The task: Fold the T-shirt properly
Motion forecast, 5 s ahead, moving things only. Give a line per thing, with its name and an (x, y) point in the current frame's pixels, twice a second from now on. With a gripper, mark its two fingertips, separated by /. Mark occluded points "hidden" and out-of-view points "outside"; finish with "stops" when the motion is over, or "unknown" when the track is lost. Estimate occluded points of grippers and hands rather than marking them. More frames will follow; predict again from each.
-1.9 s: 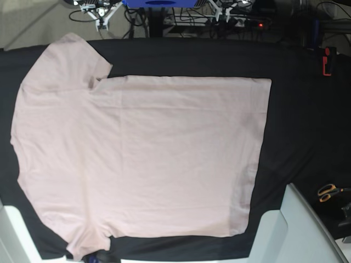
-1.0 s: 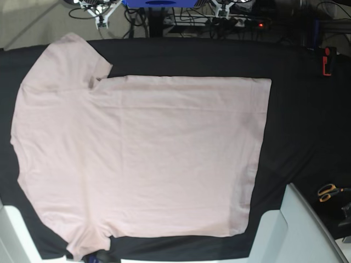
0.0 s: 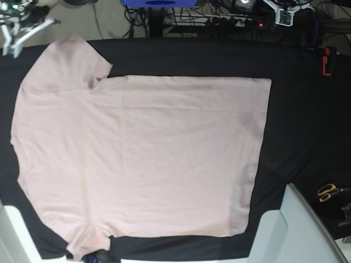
pale pink T-shirt: (132, 150) (132, 150) (132, 150) (132, 150) (132, 150) (132, 150) (132, 150) (132, 150) (131, 150) (131, 152) (131, 159)
robot's left gripper: (274, 28)/(274, 28) (299, 70)/(295, 69) (320, 75)/(316, 74) (315, 77)/(311, 77) (298, 73)/(288, 76) (276, 81)/(267, 86) (262, 91)/(253, 95) (263, 90)/(254, 94) (256, 92)/(256, 92) (250, 106)/(249, 106) (249, 123)/(249, 123)
robot's right gripper: (31, 30)/(31, 30) (39, 58)/(21, 53) (37, 67)/(25, 58) (52, 69)/(44, 64) (50, 62)/(50, 61) (50, 61)/(49, 61) (50, 61)/(49, 61) (50, 61)/(49, 61) (51, 62)/(50, 62) (36, 84)/(35, 84) (29, 112)/(29, 111)

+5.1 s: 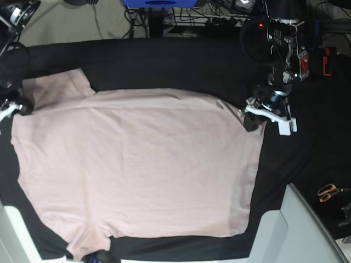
pale pink T-shirt: (131, 161) (132, 170) (132, 179) (131, 182) (131, 184) (131, 185) (131, 186) stops
robot's left gripper: (249, 129)/(248, 129) (240, 144)/(240, 144) (242, 161)/(242, 162) (240, 172)/(240, 173) (244, 183)/(243, 183) (249, 186)/(249, 186) (250, 185)/(249, 185) (252, 193)/(252, 194) (251, 191)/(251, 191) (253, 195)/(252, 196) (268, 194)/(253, 200)
robot's right gripper: (29, 115)/(28, 114) (34, 142)/(33, 142) (31, 163)/(31, 163) (34, 169)/(34, 169) (37, 181)/(37, 181) (37, 186)/(37, 186) (40, 192)/(40, 192) (39, 195)/(38, 195) (38, 200)/(38, 200) (47, 203)/(47, 203) (51, 207)/(37, 197)

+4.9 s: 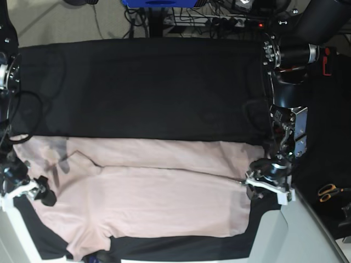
pale pink T-shirt: (132, 188) (132, 188) (132, 188) (132, 188) (132, 188) (132, 188) (132, 188) (132, 188) (129, 185) (133, 165) (138, 146)
robot's left gripper: (259, 195)/(251, 198) (275, 198)/(257, 202) (271, 127)/(253, 128) (275, 125)/(261, 132) (260, 131)/(247, 140) (265, 139)/(256, 152) (260, 149)/(252, 162) (256, 150)/(254, 154) (248, 148)/(247, 149) (262, 115)/(262, 115) (268, 93)/(267, 93)
robot's right gripper: (50, 207)/(40, 200) (20, 206)/(13, 194) (13, 141)/(17, 124) (23, 156)/(24, 139) (25, 144)/(25, 143) (25, 143)/(25, 143) (25, 143)/(25, 142) (25, 143)/(25, 142) (20, 140)/(20, 139) (17, 127)/(17, 126) (19, 96)/(19, 95)

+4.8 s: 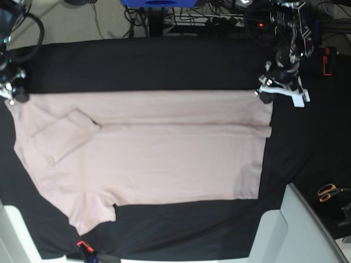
pale pink T-shirt: (137, 151) (140, 139) (144, 126) (147, 116) stops
robot's left gripper: (266, 102)/(266, 103) (267, 76)/(267, 77) (280, 69)/(279, 70) (282, 63)/(281, 63) (282, 63)/(281, 63) (282, 62)/(281, 63) (320, 47)/(308, 59) (330, 121)/(310, 126) (327, 107)/(309, 111) stops
robot's right gripper: (21, 104)/(21, 103) (20, 82)/(19, 81) (27, 71)/(27, 70) (31, 65)/(31, 64) (31, 65)/(31, 64) (32, 70)/(30, 63) (16, 53)/(14, 42) (12, 145)/(1, 139) (41, 151)/(29, 148) (47, 152)/(46, 152) (34, 155)/(33, 155)

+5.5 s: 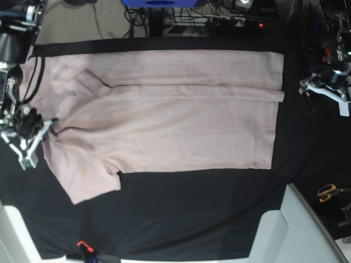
robot's left gripper: (326, 108)/(308, 113) (326, 108)/(308, 113) (326, 108)/(308, 113) (327, 103)/(309, 108) (328, 112)/(312, 119) (319, 155)/(301, 163) (284, 163)/(259, 174) (276, 161)/(257, 169) (271, 161)/(254, 167) (268, 161)/(252, 167) (262, 161)/(261, 161)
robot's right gripper: (44, 141)/(44, 142) (52, 117)/(51, 117) (59, 143)/(37, 147) (68, 163)/(51, 159) (62, 160)/(61, 160) (58, 166)/(58, 166) (60, 163)/(60, 163) (59, 159)/(59, 159) stops

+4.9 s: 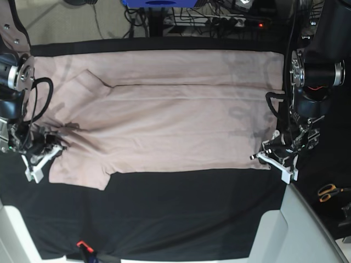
pale pink T-shirt: (148, 113) (148, 115) (149, 116) (149, 116) (149, 114) (149, 104) (150, 98) (150, 95) (150, 92) (150, 90) (150, 89)
robot's left gripper: (262, 161)/(261, 161) (269, 174)/(269, 174) (269, 169)/(269, 169) (270, 170)/(269, 170) (269, 164)/(268, 164) (269, 150)/(268, 150) (271, 142)/(270, 142) (276, 127)/(275, 127) (274, 120)/(274, 120) (272, 106)/(272, 106) (271, 98)/(271, 98)
robot's right gripper: (60, 155)/(59, 155) (57, 175)/(57, 175) (55, 188)/(55, 188) (60, 190)/(59, 190) (51, 171)/(50, 172) (40, 147)/(40, 147) (42, 125)/(42, 125) (42, 116)/(42, 116) (42, 104)/(42, 104) (45, 94)/(44, 94) (50, 86)/(49, 86)

